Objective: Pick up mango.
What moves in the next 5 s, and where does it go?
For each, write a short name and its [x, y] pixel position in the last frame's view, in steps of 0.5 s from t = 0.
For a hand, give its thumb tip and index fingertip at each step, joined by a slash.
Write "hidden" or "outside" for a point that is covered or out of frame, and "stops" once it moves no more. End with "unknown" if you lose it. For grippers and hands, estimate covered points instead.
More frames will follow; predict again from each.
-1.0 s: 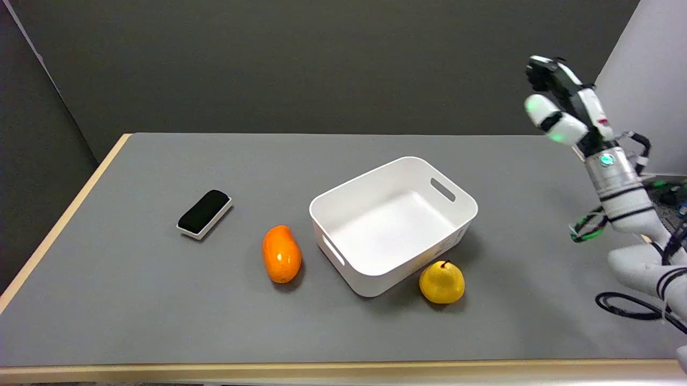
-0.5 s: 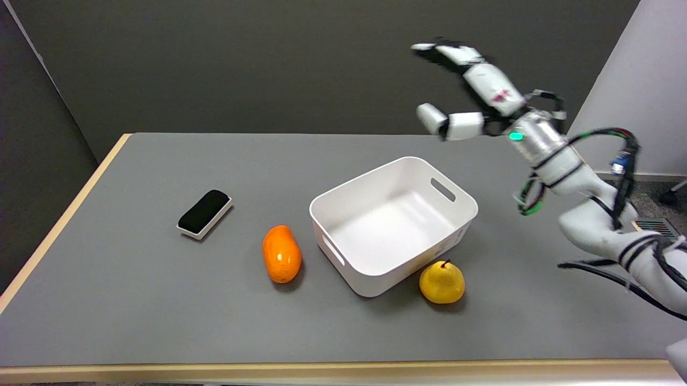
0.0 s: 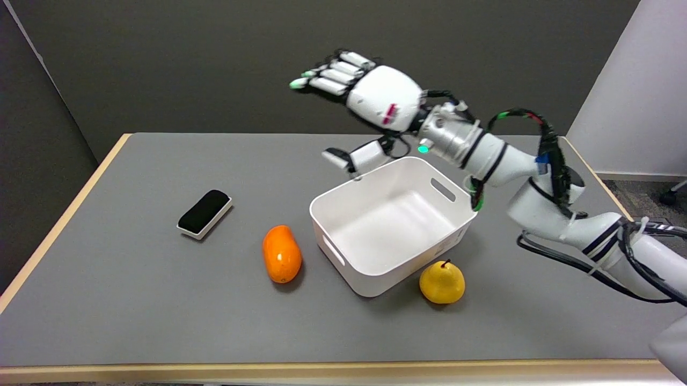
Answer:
white five-fingered robot hand: [324, 153]/[291, 86] [276, 174]/[235, 105] [275, 203]/[231, 141] [286, 234]/[238, 181] [296, 260]/[247, 214] [308, 269]/[259, 222] [303, 259]/[256, 212] [287, 231]/[247, 180] [269, 179]/[238, 126] [265, 152]/[235, 100] [270, 150]/[234, 100]

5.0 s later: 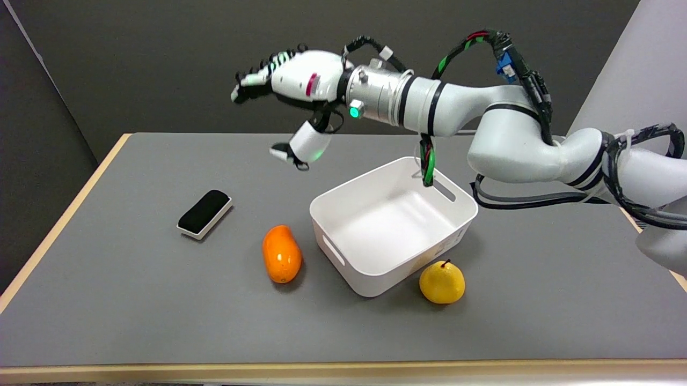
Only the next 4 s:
orange mango: [281, 254] [281, 254] [281, 254] [281, 254] [281, 254] [281, 261] [288, 269] [283, 259] [253, 182]
white five-fingered robot hand: [270, 150]/[234, 100] [284, 196]/[241, 158] [291, 228]/[240, 199] [294, 253]/[244, 225] [299, 270]/[254, 242] [300, 278]/[259, 251] [311, 289]/[273, 251] [303, 283]/[267, 240] [269, 209]/[238, 154]

